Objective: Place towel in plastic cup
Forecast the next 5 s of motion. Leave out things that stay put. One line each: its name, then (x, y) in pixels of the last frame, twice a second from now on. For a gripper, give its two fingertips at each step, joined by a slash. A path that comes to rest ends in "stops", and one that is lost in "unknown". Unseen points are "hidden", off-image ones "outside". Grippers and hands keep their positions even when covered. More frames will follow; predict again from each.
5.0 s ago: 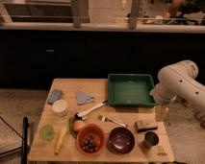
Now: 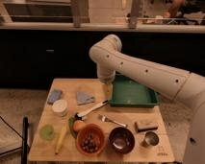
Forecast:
robot's right gripper: (108, 97)/(103, 78) (104, 96)/(99, 76) (100, 95)/(95, 76) (97, 95)/(92, 76) (94, 95)/(89, 76) (92, 95)/(87, 76) (91, 95)/(85, 76) (89, 94)/(84, 76) (89, 94)/(83, 76) (88, 94)/(82, 77) (87, 95)/(81, 78)

